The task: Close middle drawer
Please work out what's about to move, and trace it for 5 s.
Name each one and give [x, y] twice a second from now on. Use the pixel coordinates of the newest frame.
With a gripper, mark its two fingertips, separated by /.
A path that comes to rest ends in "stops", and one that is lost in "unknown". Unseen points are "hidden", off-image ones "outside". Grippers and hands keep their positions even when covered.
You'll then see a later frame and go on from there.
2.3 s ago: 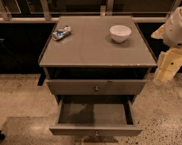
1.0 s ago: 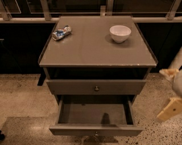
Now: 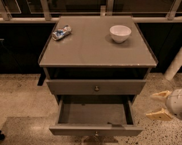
gray drawer with metal knob: [96, 114] [96, 114] [96, 114] [96, 114] [96, 114] [96, 114] [96, 114] [96, 111] [96, 108] [96, 106] [96, 104]
robot gripper: [150, 97]/[146, 115] [149, 102]/[147, 109] [147, 111]/[146, 114] [143, 121]/[143, 123] [139, 127]/[139, 129] [137, 130]/[137, 133] [133, 135]/[133, 137] [131, 131]/[131, 133] [129, 128]/[129, 130] [128, 125]/[128, 127] [127, 122]/[127, 124]

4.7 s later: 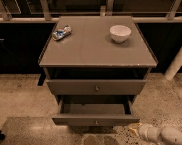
gray drawer with metal knob: [96, 106] [96, 104] [95, 102] [95, 101] [95, 99] [95, 97] [95, 95] stops
robot gripper: [128, 125]/[128, 127] [126, 120]/[126, 122] [123, 118]/[123, 119] [120, 116]/[120, 118] [117, 114]/[117, 116] [117, 111]/[117, 113] [116, 108]/[116, 110] [117, 105]/[117, 107] [117, 106]/[117, 107] [126, 114]/[126, 116] [134, 120]/[134, 121]

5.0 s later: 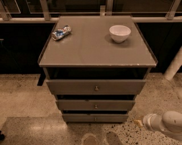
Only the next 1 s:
robot gripper: [134, 120]/[134, 121] [137, 118]/[133, 123] [145, 113]/[128, 129]

